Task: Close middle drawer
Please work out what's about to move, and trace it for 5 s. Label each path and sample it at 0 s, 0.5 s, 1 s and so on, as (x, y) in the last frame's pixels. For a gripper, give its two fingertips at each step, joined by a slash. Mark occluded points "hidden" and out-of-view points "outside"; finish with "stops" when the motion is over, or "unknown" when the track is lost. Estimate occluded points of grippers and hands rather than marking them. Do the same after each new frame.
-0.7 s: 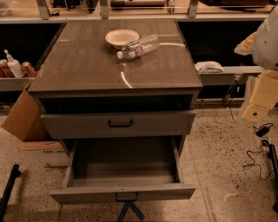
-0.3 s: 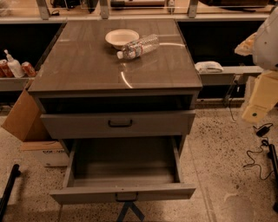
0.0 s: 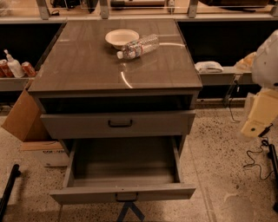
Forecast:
robot gripper: (235, 68)/(242, 137) (220, 110)/(228, 174) (214, 125)/(222, 187) (209, 131)/(217, 193) (199, 147)/(206, 206) (191, 158)/(198, 214) (187, 163)/(195, 218) (182, 174)/(189, 220) (181, 191)/(184, 216) (182, 202)/(181, 209) (178, 201)/(177, 208)

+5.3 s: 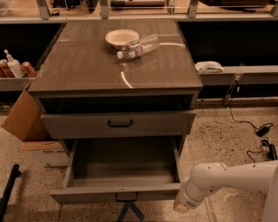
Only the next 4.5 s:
gray drawer with black handle: (124, 172) (124, 171) (124, 170) (124, 165) (124, 159) (124, 154) (124, 150) (125, 146) (125, 140) (125, 140)
robot gripper: (176, 201)/(175, 207) (176, 200)/(175, 206) (175, 198)/(174, 203) (172, 189)/(171, 194) (169, 181)/(168, 185) (166, 173)/(165, 177) (164, 168)/(163, 172) (161, 162)/(161, 166) (160, 155)/(159, 158) (160, 156)/(159, 161)

